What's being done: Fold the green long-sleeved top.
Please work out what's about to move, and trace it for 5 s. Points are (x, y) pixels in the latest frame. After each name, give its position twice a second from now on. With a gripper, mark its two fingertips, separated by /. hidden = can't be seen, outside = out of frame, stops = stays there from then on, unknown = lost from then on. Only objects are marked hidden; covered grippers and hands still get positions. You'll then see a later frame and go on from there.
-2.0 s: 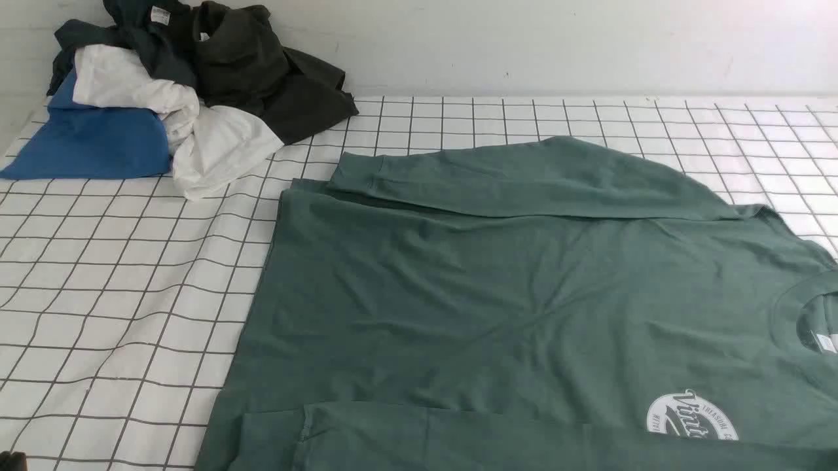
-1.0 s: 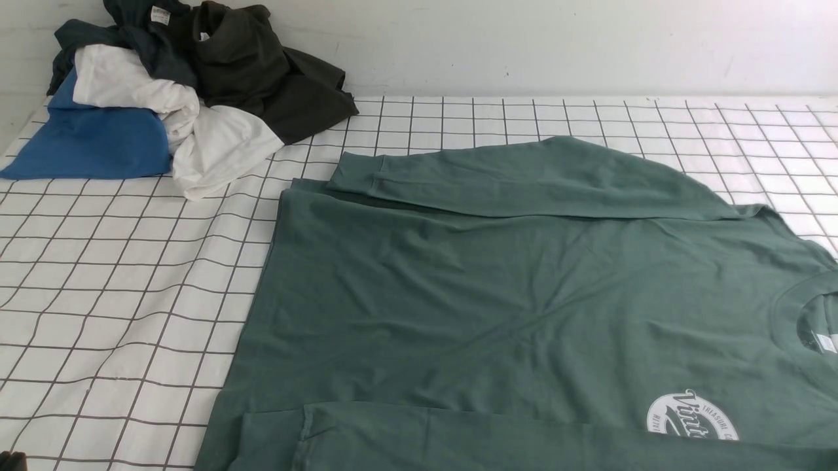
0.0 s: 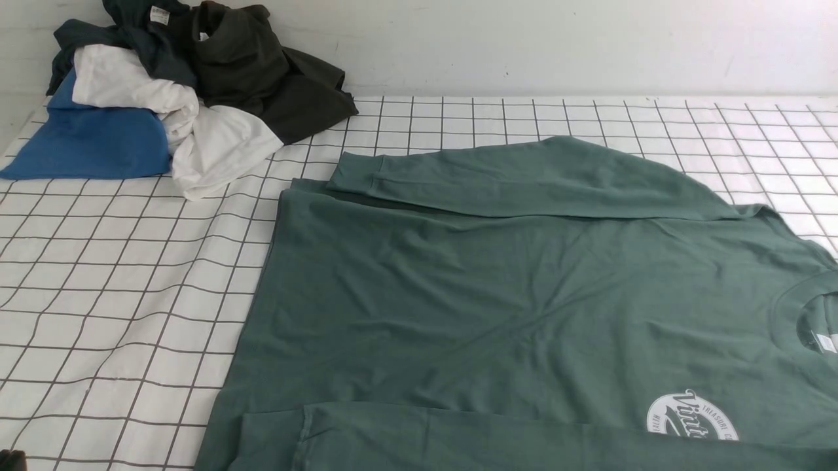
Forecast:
robot's left gripper: (17, 466)/(17, 466) (72, 428)/(72, 428) (92, 431)/(92, 431) (109, 442)/(109, 442) (135, 464)/(142, 470) (226, 440)/(266, 462) (260, 417)/(298, 434) (225, 437)/(262, 458) (258, 429)/(268, 434) (278, 274)/(280, 275) (266, 270)/(273, 273)

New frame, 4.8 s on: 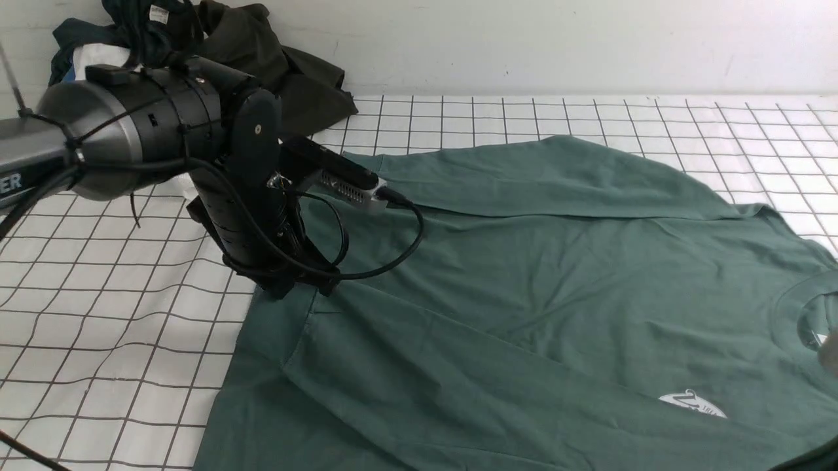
robot's left gripper: (278, 286)/(281, 288) (270, 197)/(302, 208) (322, 158)/(356, 160) (340, 173)/(353, 174) (336, 106)/(337, 106) (283, 268)/(284, 268) (259, 347)/(288, 353) (212, 457)/outside outside outside outside
robot's right gripper: outside (804, 400)/(804, 400) (745, 316)/(745, 316) (728, 323)/(729, 323) (735, 316)/(735, 316) (791, 283)/(791, 283) (780, 356)/(780, 356) outside outside outside outside

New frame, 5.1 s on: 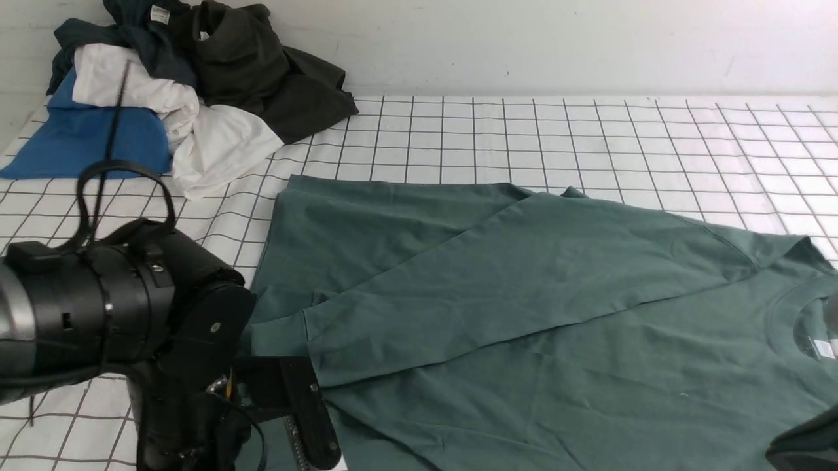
green long-sleeved top: (533, 345) (525, 348) (525, 348) (523, 349) (522, 349) (522, 350) (520, 350) (519, 351) (509, 326) (504, 304) (504, 286)
robot's left gripper: outside outside outside outside outside outside outside outside outside (207, 222)/(208, 224) (250, 167)/(252, 168)
robot's right gripper: (789, 462)/(789, 462) outside outside outside outside outside outside outside (713, 448)/(713, 447) (678, 219)/(679, 218) (635, 168)/(636, 167)

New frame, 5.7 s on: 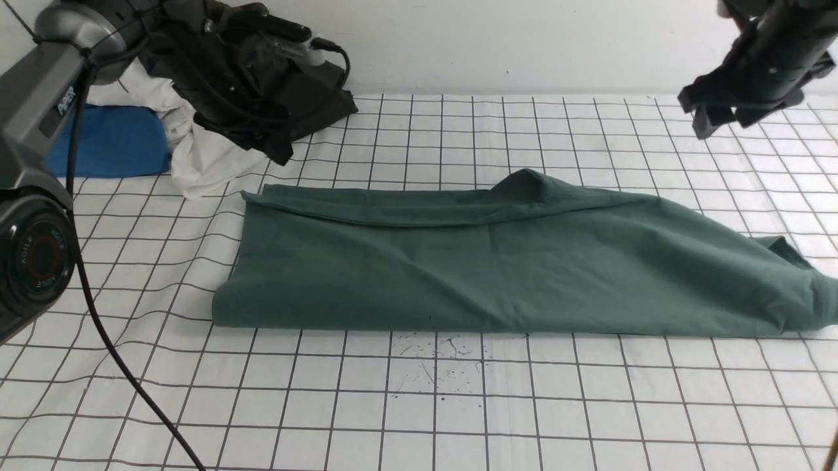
green long-sleeved top: (504, 262) (504, 262) (504, 262) (504, 262) (545, 259) (587, 256) (494, 251) (477, 267) (474, 268) (466, 271) (463, 270)
robot's left gripper: (260, 146)/(288, 158) (351, 183)/(351, 183) (350, 183)/(350, 183) (350, 183)/(350, 183) (350, 183)/(350, 183) (293, 115)/(293, 115) (246, 74)/(246, 74) (244, 53)/(244, 53) outside (135, 5)/(135, 5) outside
robot's right gripper: (701, 135)/(740, 124) (775, 277)/(823, 277) (775, 286)/(829, 288) (786, 295)/outside (793, 290)/(805, 290) outside (434, 132)/(439, 131) (348, 152)/(386, 139) (452, 256)/(455, 254) (324, 324)/(325, 324) (424, 131)/(424, 131)

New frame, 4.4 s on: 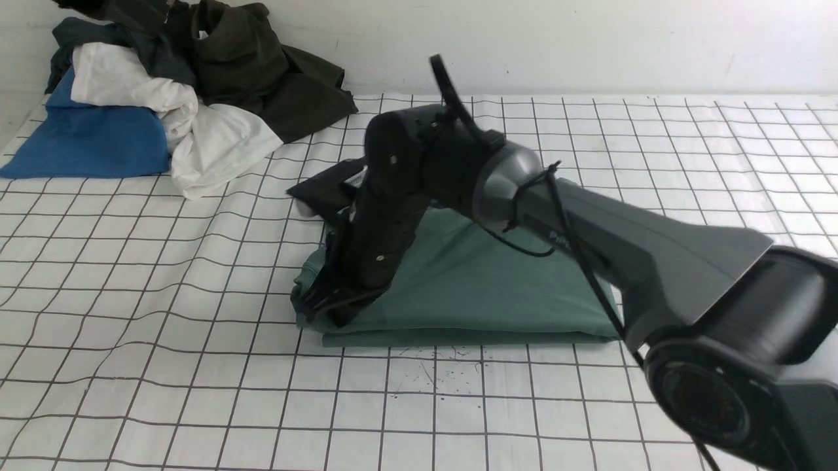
robot's left gripper: (152, 20)/(152, 20) outside outside outside outside outside outside outside outside outside (18, 453)/(18, 453)
robot's right gripper: (334, 318)/(334, 318) (373, 149)/(373, 149) (624, 177)/(624, 177) outside outside outside outside outside stops

